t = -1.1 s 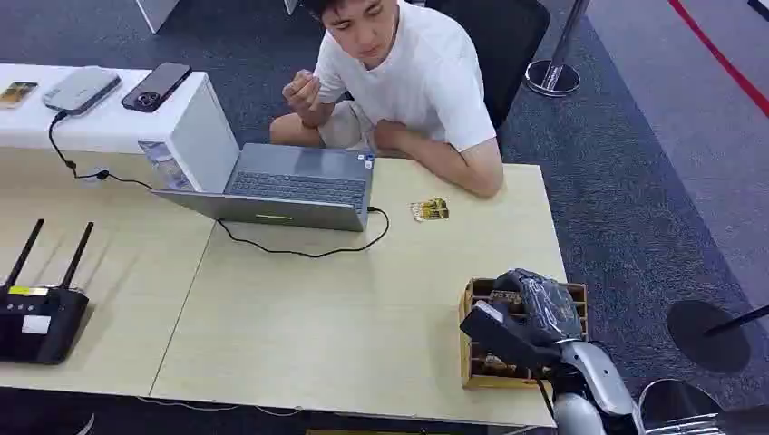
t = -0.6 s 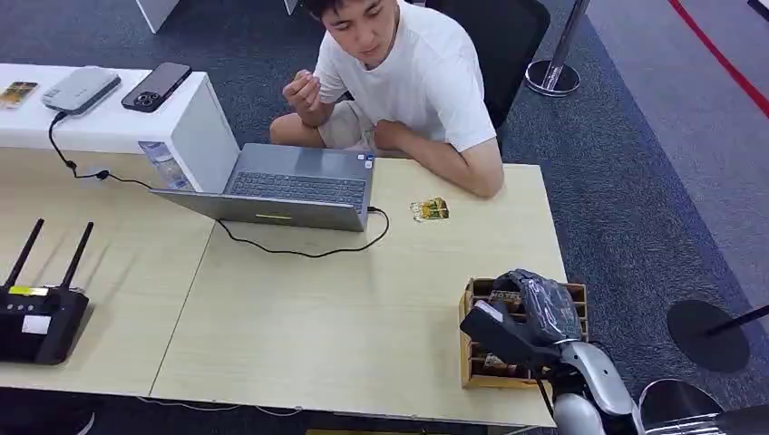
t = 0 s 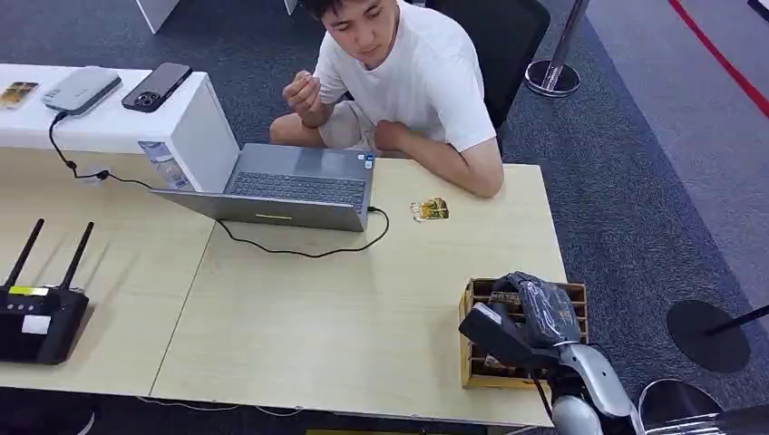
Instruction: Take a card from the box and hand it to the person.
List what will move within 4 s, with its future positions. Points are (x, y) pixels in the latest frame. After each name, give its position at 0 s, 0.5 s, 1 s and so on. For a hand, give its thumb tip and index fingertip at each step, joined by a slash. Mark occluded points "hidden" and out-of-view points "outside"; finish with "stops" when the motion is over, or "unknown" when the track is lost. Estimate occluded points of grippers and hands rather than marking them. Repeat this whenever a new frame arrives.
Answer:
small yellow printed card: (506, 298) (506, 300) (506, 303) (507, 305) (501, 282) (495, 258) (468, 239) (440, 225) (433, 216)
robot hand: (502, 310)/(494, 292) (502, 310)/(495, 294) (502, 309)/(496, 297) (501, 309)/(497, 299) (501, 287)/(497, 279) (500, 266)/(496, 258) (472, 254)/(468, 247) (436, 247)/(430, 238) (428, 240)/(422, 230)
human hand on the left: (315, 79)/(305, 75) (315, 79)/(305, 75) (314, 79)/(305, 75) (314, 79)/(304, 75) (312, 74)/(302, 69) (310, 69)/(300, 64) (309, 61)/(299, 56) stops
human hand on the right: (381, 125)/(376, 141) (382, 126)/(377, 142) (382, 127)/(377, 142) (382, 127)/(377, 143) (412, 138)/(404, 159) (442, 148)/(431, 174) (476, 202)/(484, 232) (455, 221)/(466, 232) (448, 216)/(458, 226)

